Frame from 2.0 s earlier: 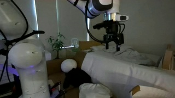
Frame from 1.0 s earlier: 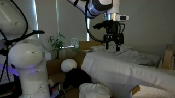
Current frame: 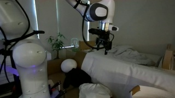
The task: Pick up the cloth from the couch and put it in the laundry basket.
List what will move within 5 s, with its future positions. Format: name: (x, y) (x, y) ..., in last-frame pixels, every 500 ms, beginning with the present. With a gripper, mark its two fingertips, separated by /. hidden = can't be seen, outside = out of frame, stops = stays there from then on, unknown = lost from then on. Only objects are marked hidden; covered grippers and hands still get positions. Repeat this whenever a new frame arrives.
gripper: (105, 55)/(98, 51) (99, 58)/(93, 54) (95, 66)/(90, 62) (92, 75)/(87, 70) (91, 75)/(87, 70) (93, 77)/(89, 72) (92, 84)/(88, 78) (95, 91)/(91, 86) (96, 96)/(92, 90) outside/(92, 94) outside/(91, 97)

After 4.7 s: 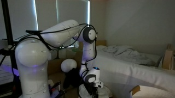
white cloth: (95, 93) (95, 93) (95, 93) (95, 93) (94, 93) (95, 91) (96, 89) (97, 87) (98, 85) (100, 88) (110, 80)
gripper: outside/(91, 96) outside outside outside (90, 96)/(89, 94) (91, 88)/(90, 87) (93, 80)/(92, 79) (96, 73)/(96, 73) (98, 71)/(97, 70) (103, 76)/(102, 75) (114, 66)/(113, 65)

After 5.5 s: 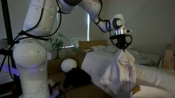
white cloth: (120, 72) (135, 61) (146, 57) (157, 55) (166, 59) (168, 62) (169, 61) (168, 60) (168, 62) (168, 67) (169, 73)
gripper: (124, 53)/(122, 53) (137, 38)/(135, 38) (153, 28)/(150, 28) (168, 22)/(165, 23) outside outside outside outside outside outside outside

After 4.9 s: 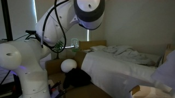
white cloth: (169, 72) (169, 76) (168, 78) (168, 80) (167, 85) (165, 86) (163, 88) (164, 93) hidden hidden hidden

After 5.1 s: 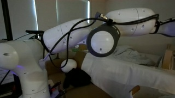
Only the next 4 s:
gripper: outside outside outside outside outside outside outside outside/(172, 89) outside/(170, 74)

